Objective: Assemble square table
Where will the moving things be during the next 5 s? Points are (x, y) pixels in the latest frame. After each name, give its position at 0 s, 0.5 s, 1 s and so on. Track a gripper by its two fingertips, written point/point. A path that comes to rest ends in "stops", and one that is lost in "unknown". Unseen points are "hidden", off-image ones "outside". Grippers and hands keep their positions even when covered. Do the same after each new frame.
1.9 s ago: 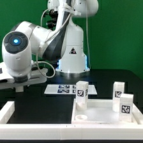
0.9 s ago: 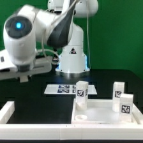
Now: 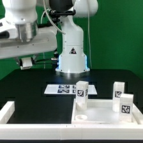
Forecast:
white table leg with tags: (27, 63) (39, 63) (50, 62) (62, 61) (68, 65) (74, 68) (66, 76) (71, 85) (72, 88) (71, 89) (82, 95)
gripper: (22, 65)/(30, 64) (33, 71)/(42, 69) (36, 64)/(46, 63) (54, 56)/(65, 56) (66, 40)/(78, 40) (72, 52)/(84, 52) (61, 64)/(73, 65) (64, 76)/(76, 77) (81, 72)/(93, 72) (66, 81)/(78, 81) (76, 86)/(88, 86)

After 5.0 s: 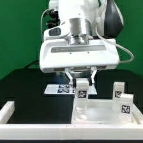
white table leg with tags: (82, 95) (84, 100) (84, 103) (84, 105) (84, 105) (84, 105) (84, 105) (84, 105) (84, 105) stops
gripper: (76, 86)/(88, 86) (78, 92)/(90, 92) (78, 99)/(90, 98) (75, 100)/(95, 98) (72, 100)/(98, 98) (72, 96)/(97, 93) (83, 94)/(107, 90) (78, 97)/(102, 94) (70, 100)/(95, 96) (76, 100)/(89, 98) (77, 99)/(86, 100)

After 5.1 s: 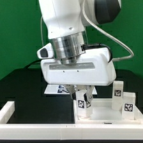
white table leg with tags: (84, 105) (84, 106) (85, 107) (85, 107) (86, 107) (85, 108) stops
gripper: (78, 100)/(87, 101) (82, 100)/(85, 103) (79, 99)/(96, 101) (75, 104)/(101, 101) (81, 103)/(92, 103) (83, 103)/(87, 106) (79, 102)/(98, 104) (76, 104)/(102, 101) (74, 107)/(94, 104) (78, 106)/(89, 106) (79, 104)/(82, 107)

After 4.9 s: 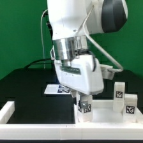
white table leg with tags: (85, 108) (86, 108) (86, 108) (86, 108) (85, 108) (86, 108) (86, 108) (86, 108) (86, 108) (82, 107) (76, 105)
white square tabletop with attached legs: (107, 112) (107, 112) (107, 112) (107, 112) (107, 112) (107, 112) (107, 112) (107, 112) (107, 112) (104, 110) (99, 108)
gripper: (78, 105)/(83, 107) (81, 104)/(82, 107) (75, 104)/(92, 108) (76, 105)/(102, 104) (80, 105)/(91, 105) (86, 105)/(89, 108) (86, 105)/(90, 108) (77, 105)/(96, 108) (75, 106)/(100, 106) (80, 106)/(91, 107) (72, 101)/(80, 105)

